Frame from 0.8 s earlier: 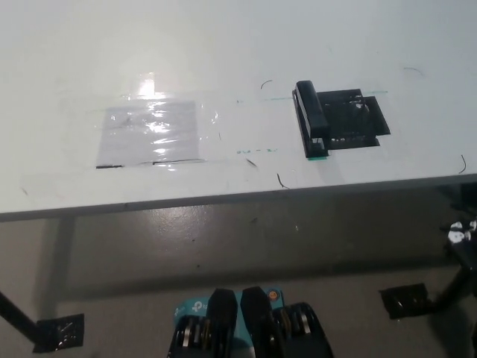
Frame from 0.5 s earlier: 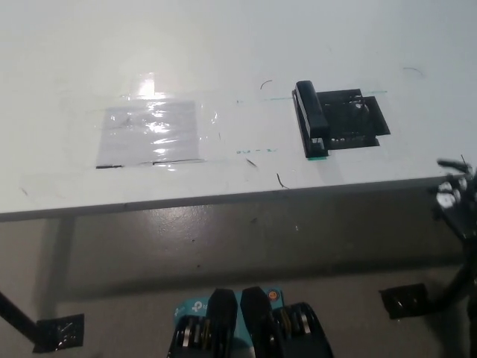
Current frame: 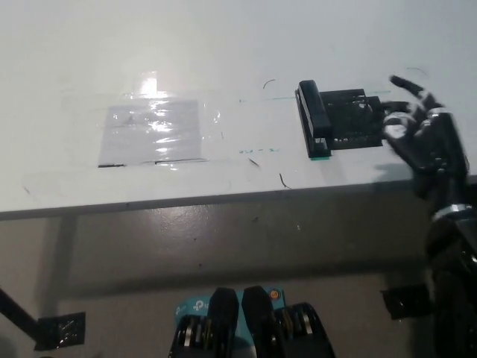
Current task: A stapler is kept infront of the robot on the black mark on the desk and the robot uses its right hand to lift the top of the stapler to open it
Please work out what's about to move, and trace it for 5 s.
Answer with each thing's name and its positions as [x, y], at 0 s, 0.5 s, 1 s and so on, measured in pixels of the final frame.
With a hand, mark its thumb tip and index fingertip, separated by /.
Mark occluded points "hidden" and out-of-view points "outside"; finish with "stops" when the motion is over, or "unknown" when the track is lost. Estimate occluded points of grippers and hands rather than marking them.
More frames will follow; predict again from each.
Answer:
black stapler: [314, 120] [314, 120] [314, 120] [314, 120] [310, 120] [307, 118] [308, 114] [306, 105] [304, 91] [303, 87] [309, 99]
right robot hand: [375, 119]/[392, 78] [324, 154]/[344, 140] [331, 132]/[330, 145] [327, 128]/[324, 142] [321, 130]/[320, 143] [316, 115]/[315, 127] [311, 65]/[310, 78] [305, 46]/[306, 59] [301, 18]/[302, 31] [298, 13]/[298, 25] [313, 43]/[311, 53]

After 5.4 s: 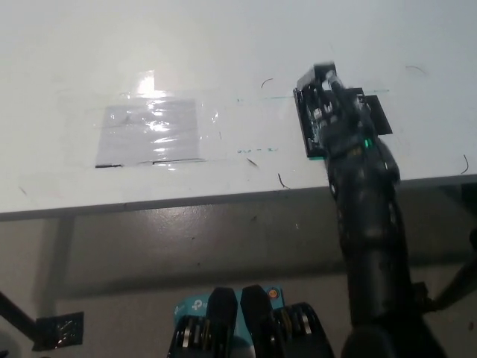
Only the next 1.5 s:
black stapler: [315, 110] [315, 119] stops
right robot hand: [329, 73]/[325, 82] [324, 120]/[328, 135] [362, 133]/[381, 137] [425, 200]/[438, 190]

